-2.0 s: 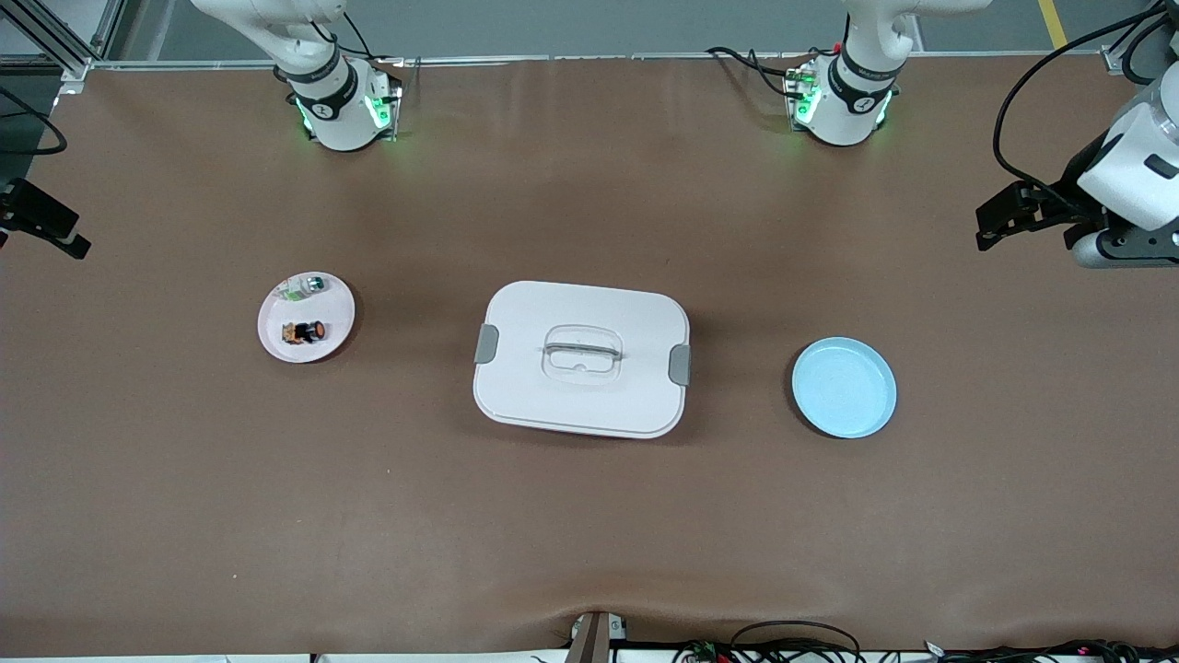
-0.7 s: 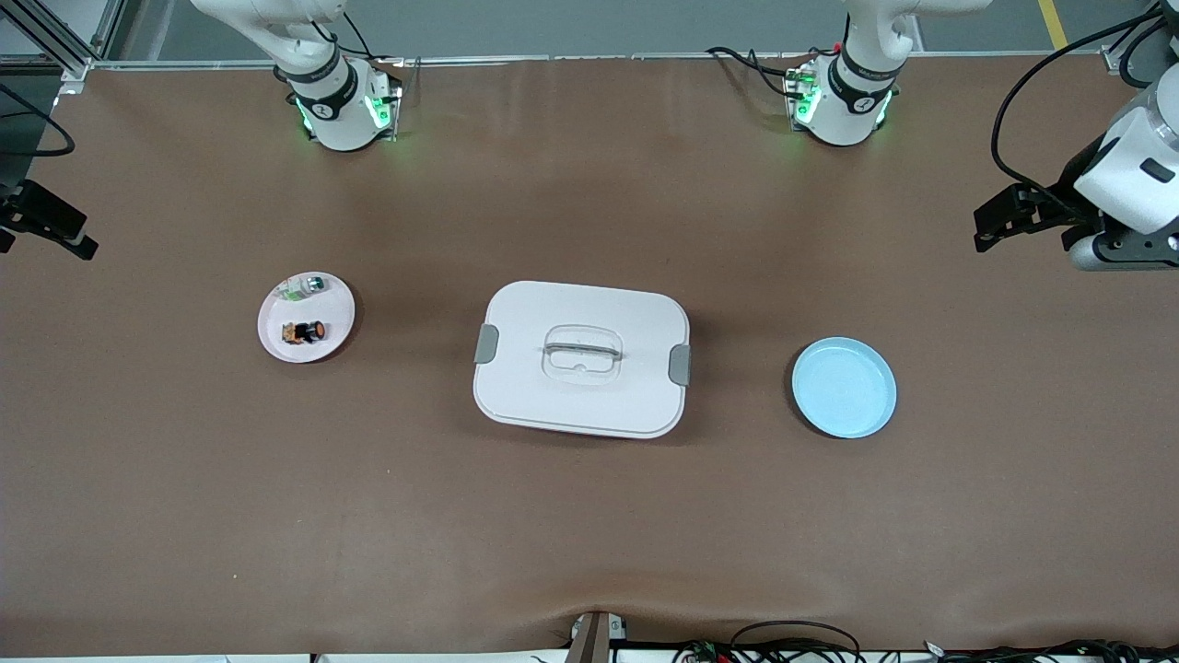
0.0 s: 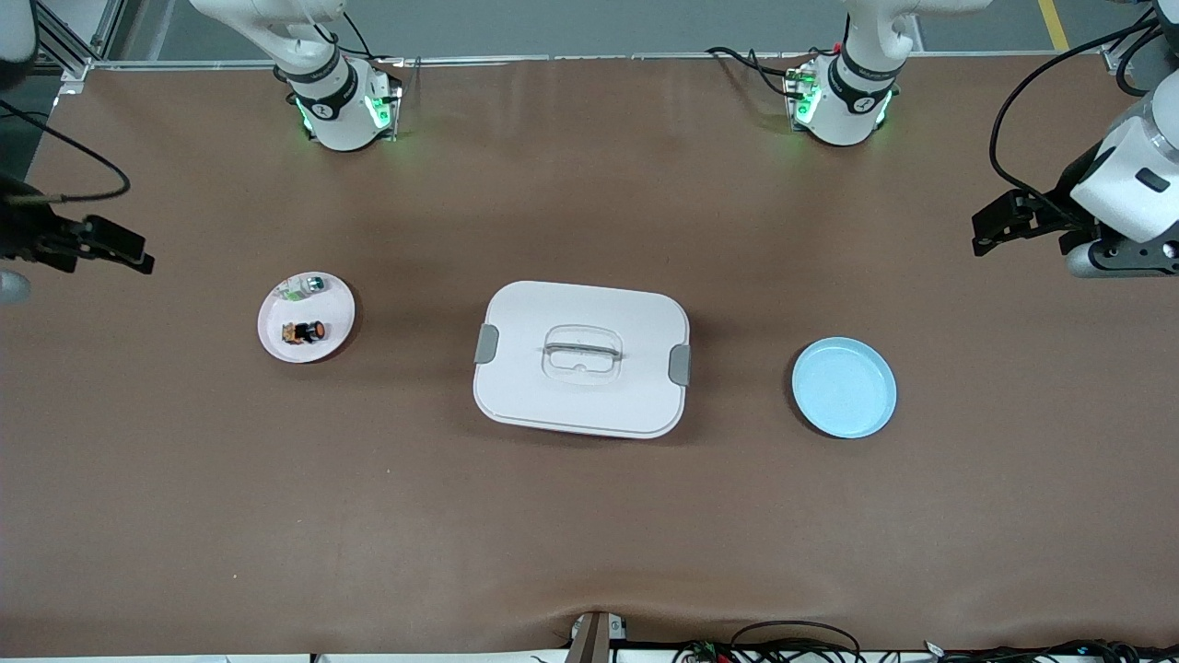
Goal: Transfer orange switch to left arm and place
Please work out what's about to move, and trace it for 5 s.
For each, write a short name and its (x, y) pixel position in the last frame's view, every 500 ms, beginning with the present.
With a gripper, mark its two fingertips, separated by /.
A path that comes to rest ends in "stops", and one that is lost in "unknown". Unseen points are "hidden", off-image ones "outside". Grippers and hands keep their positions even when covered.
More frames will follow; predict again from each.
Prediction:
orange and black switch: (304, 331) (304, 331) (304, 331) (304, 331) (304, 331) (304, 331) (304, 331) (304, 331) (304, 330) (303, 324) (317, 310)
robot's right gripper: (78, 266)/(149, 267) (137, 312)/(196, 316) (189, 321)/(241, 325) (235, 322)/(284, 324) (253, 329)/(302, 325) (261, 334)/(308, 328) (273, 333)/(317, 329) (278, 337)/(322, 333) (283, 337)/(321, 334) (286, 337)/(319, 334) (279, 319)/(313, 316)

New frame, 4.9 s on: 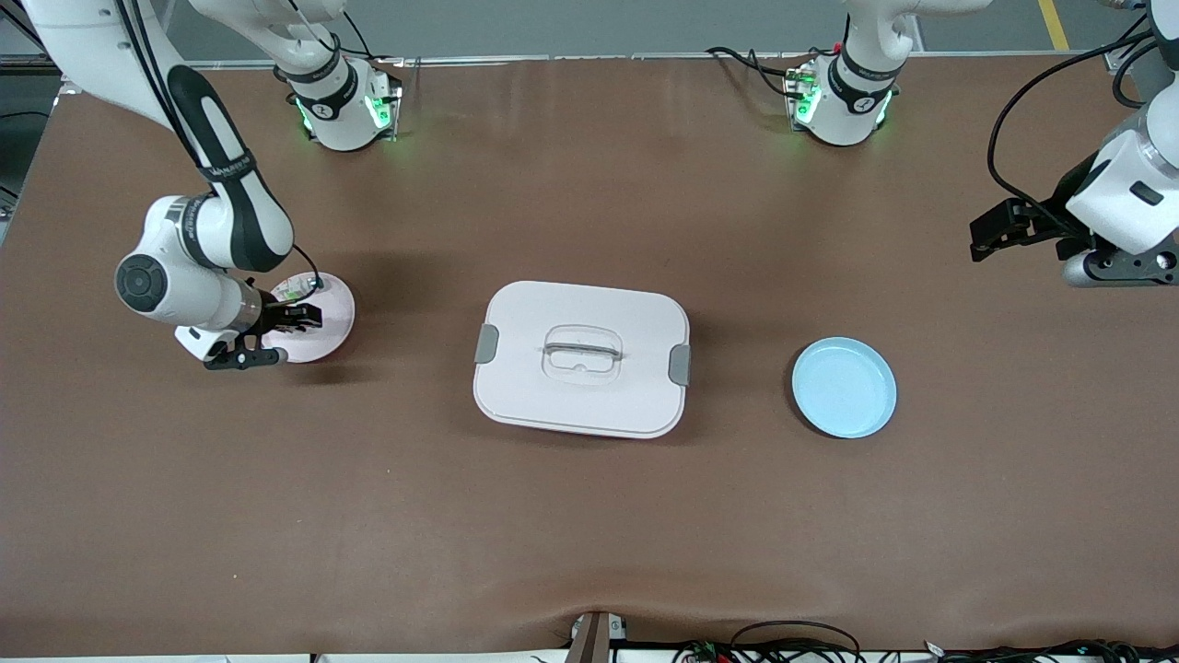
orange and black switch: (302, 319) (365, 282) (428, 246) (496, 232) (571, 243) (630, 252) (646, 255) stops
robot's left gripper: (977, 254)/(1056, 253) (974, 264)/(1050, 262) (971, 270)/(1047, 269) (942, 264)/(1012, 267) (849, 248)/(908, 250) (714, 237)/(771, 236) (666, 242)/(716, 241) (658, 250)/(704, 249) (637, 259)/(678, 260) (629, 258)/(658, 260) (631, 259)/(650, 260)
robot's right gripper: (281, 326)/(315, 323) (272, 285)/(313, 287) (380, 233)/(422, 246) (479, 227)/(514, 252) (567, 236)/(591, 270) (640, 246)/(656, 285) (650, 251)/(664, 292) stops

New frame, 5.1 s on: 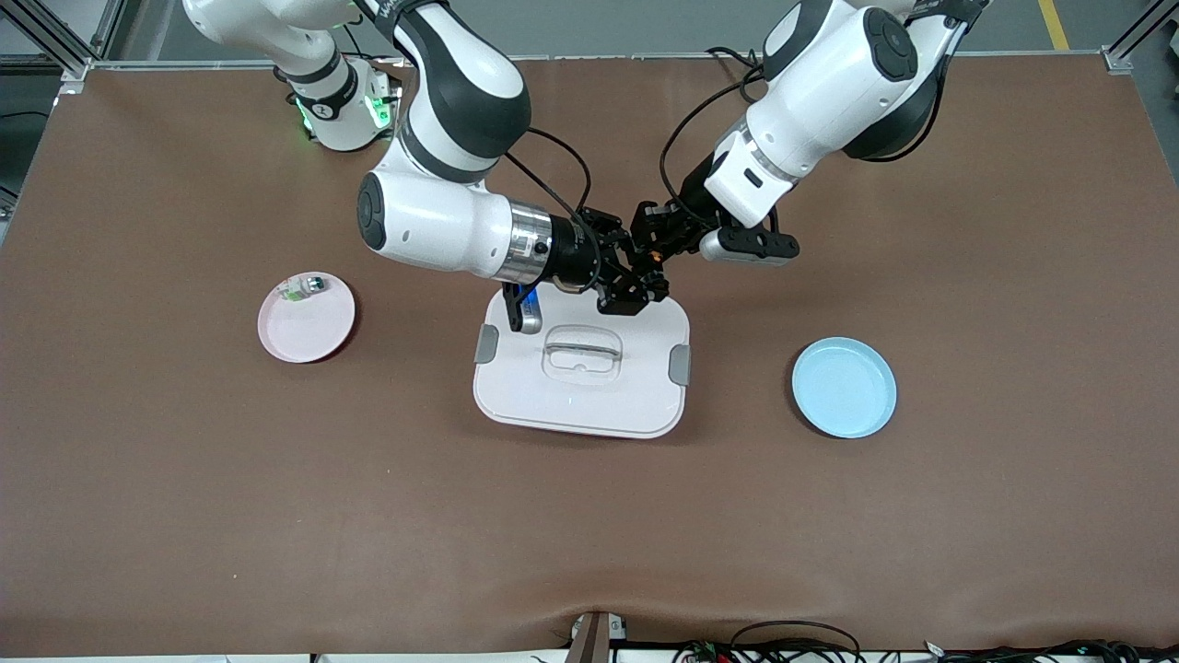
orange and black switch: (647, 256) (662, 273) (691, 284) (720, 291) (766, 298) (824, 309) (859, 329) (872, 359) (861, 377) (850, 381) (848, 381)
robot's left gripper: (631, 259)/(650, 260) (647, 262)/(666, 263) (672, 265)/(692, 266) (698, 268)/(718, 268) (756, 274)/(776, 278) (826, 284)/(846, 292) (866, 299)/(884, 310) (885, 341)/(897, 356) (875, 366)/(884, 382) (852, 370)/(859, 385) (848, 365)/(868, 404)
robot's right gripper: (649, 252)/(664, 293) (644, 245)/(663, 299) (628, 242)/(651, 295) (527, 224)/(566, 265) (450, 222)/(500, 246) (397, 239)/(453, 256) (316, 269)/(373, 278) (245, 290)/(304, 290) (173, 286)/(234, 283) (113, 284)/(180, 284) (82, 263)/(153, 264)

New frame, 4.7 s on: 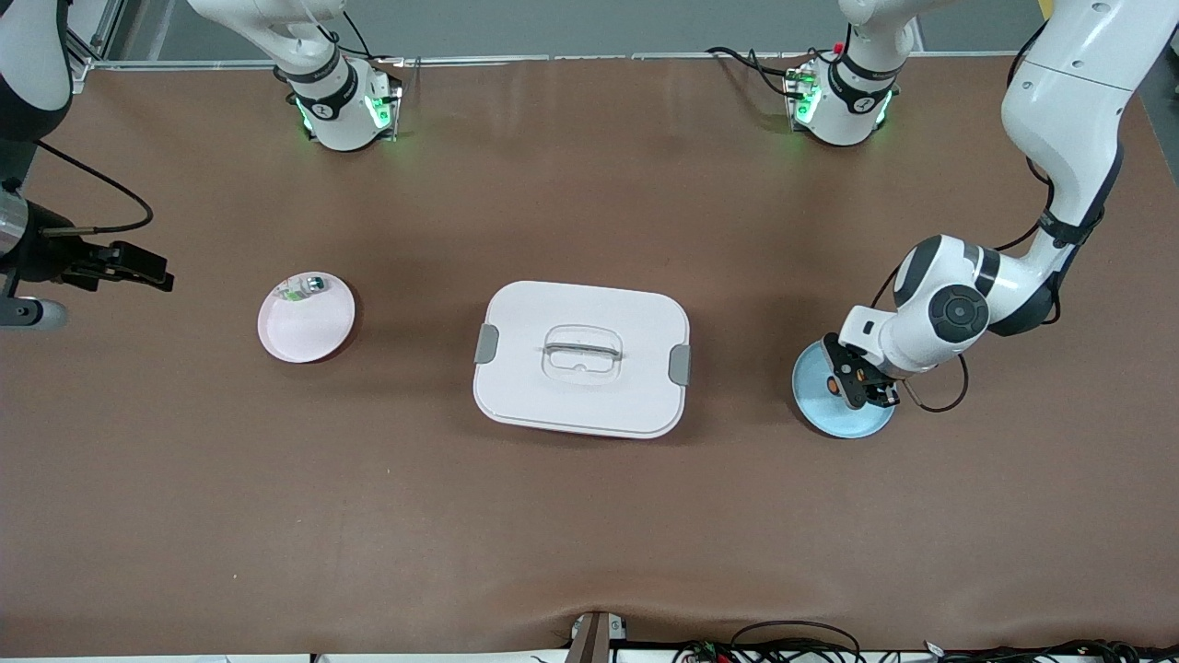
robot's left gripper: (851, 369)/(859, 388) (848, 364)/(876, 409) (867, 362)/(913, 403) (887, 329)/(955, 349) (931, 295)/(1007, 308) (951, 281)/(1028, 292) (962, 289)/(1041, 296) (1009, 277)/(1091, 278) (987, 223)/(1071, 226) stops
robot's right gripper: (100, 283)/(168, 283) (79, 250)/(151, 250) (62, 233)/(133, 236) (58, 232)/(130, 233) (52, 230)/(126, 230) (35, 224)/(110, 225) stops

